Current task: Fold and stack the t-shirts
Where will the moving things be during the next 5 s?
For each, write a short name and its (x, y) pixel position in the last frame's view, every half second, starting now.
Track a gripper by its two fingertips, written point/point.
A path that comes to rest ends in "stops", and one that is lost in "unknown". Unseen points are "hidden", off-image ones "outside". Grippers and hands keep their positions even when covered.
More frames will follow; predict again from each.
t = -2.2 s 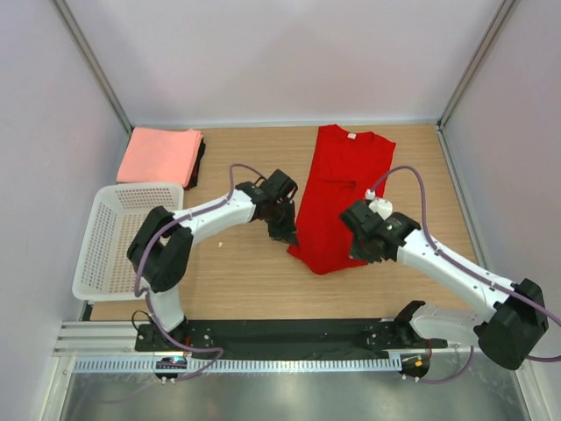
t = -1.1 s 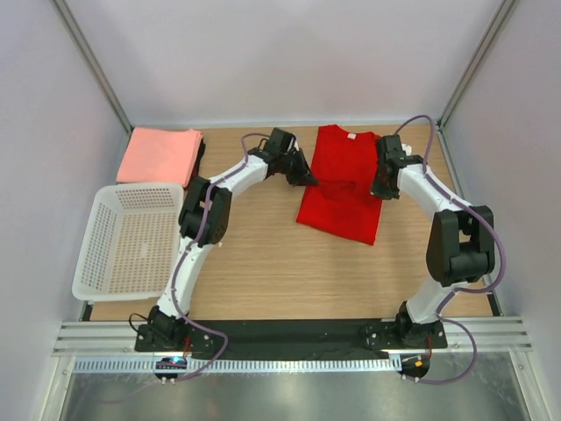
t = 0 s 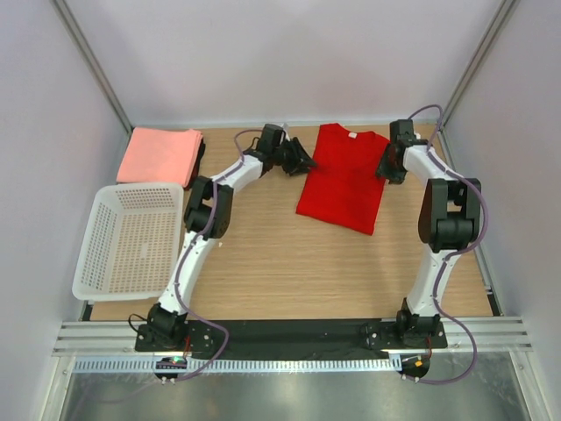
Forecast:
red t-shirt: (344, 179) (343, 179) (342, 180) (337, 186) (330, 194) (329, 196) stops
robot's left gripper: (310, 170)/(316, 165) (295, 182)/(302, 179) (300, 204)/(301, 203) (294, 212)/(294, 212) (291, 226)/(291, 226) (285, 208)/(293, 207) (294, 200)/(300, 199) (300, 196)/(301, 196) (295, 194)/(295, 194) (278, 196)/(285, 195) (274, 231)/(284, 229)
robot's right gripper: (380, 179)/(390, 183) (377, 193)/(389, 198) (368, 225)/(375, 229) (373, 231)/(373, 231) (370, 241)/(370, 241) (368, 239)/(371, 240) (364, 235)/(371, 239) (362, 241)/(369, 245) stops

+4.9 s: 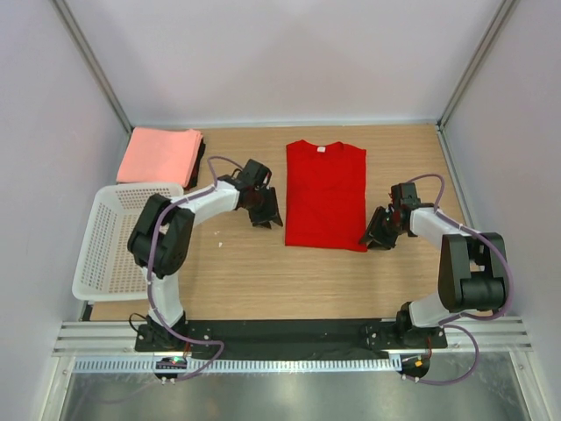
red t-shirt: (326, 196) (326, 197) (325, 200) (323, 204) (321, 198) (319, 190) (317, 182) (315, 175) (315, 175) (315, 175) (321, 184)
robot's left gripper: (273, 227)/(282, 224) (283, 241)/(287, 240) (288, 246)/(288, 246) (285, 238)/(285, 238) (278, 206)/(278, 206) (280, 157)/(280, 157) (295, 149)/(295, 149) (282, 141)/(285, 138) (272, 150)/(277, 145) (291, 139)/(295, 136) (275, 156)/(281, 152)
robot's right gripper: (361, 242)/(369, 247) (361, 245)/(368, 250) (366, 250)/(366, 250) (370, 246)/(370, 246) (371, 211)/(371, 211) (362, 170)/(362, 170) (362, 166)/(362, 166) (355, 153)/(368, 160) (348, 171)/(361, 178) (345, 195)/(353, 199) (346, 223)/(350, 226)

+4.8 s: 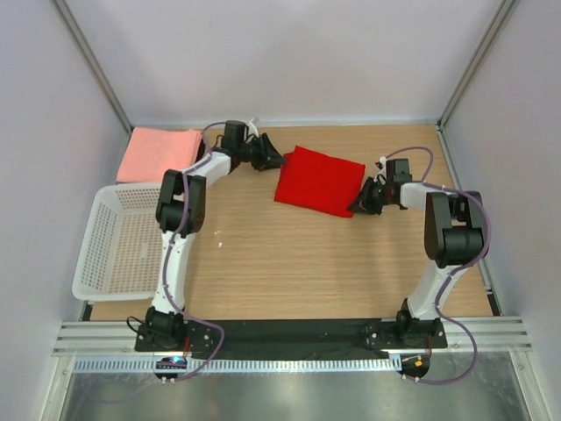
red t-shirt: (319, 182) (324, 188) (329, 194) (331, 196) (331, 196) (329, 196) (325, 197) (325, 197) (325, 197) (324, 197) (309, 194)
robot's left gripper: (281, 165)/(286, 161) (288, 149)/(295, 148) (279, 197)/(284, 196) (276, 198)/(279, 198) (308, 170)/(311, 170) (303, 191)/(306, 190) (290, 180)/(301, 178) (277, 183)/(292, 182) (286, 186)/(300, 185) (295, 187)/(300, 187) (283, 183)/(283, 183)
robot's right gripper: (349, 210)/(350, 210) (352, 232)/(364, 239) (364, 212)/(371, 217) (371, 191)/(376, 196) (365, 187)/(367, 189) (368, 171)/(370, 175) (354, 167)/(361, 174) (343, 183)/(353, 190) (342, 190)/(352, 196) stops

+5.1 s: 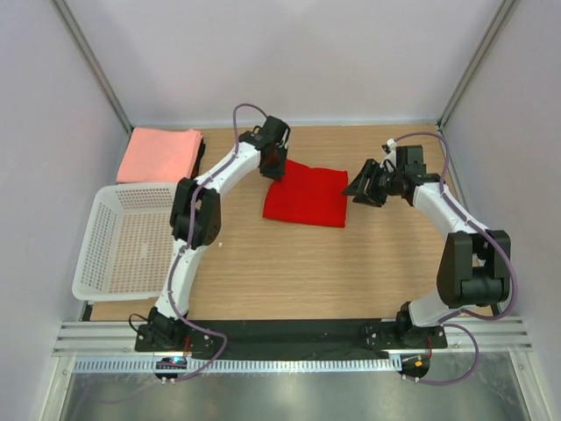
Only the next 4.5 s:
red t-shirt: (307, 194) (248, 171) (203, 150) (175, 146) (170, 152) (165, 153) stops
robot's left gripper: (279, 179)/(279, 179) (225, 149)/(225, 149) (192, 122)/(192, 122) (136, 119)/(136, 119) (135, 124)/(151, 123) (189, 142)/(204, 144) (198, 168)/(212, 170) (228, 165)/(249, 167) (232, 187)/(255, 192) (231, 181)/(253, 187)
robot's right gripper: (343, 193)/(353, 200) (343, 191)/(354, 197) (342, 192)/(352, 198) (342, 190)/(352, 196) (343, 190)/(354, 197) (343, 191)/(356, 198) (344, 190)/(357, 197) (352, 181)/(375, 191) (363, 177)/(388, 185) (363, 181)/(387, 189)

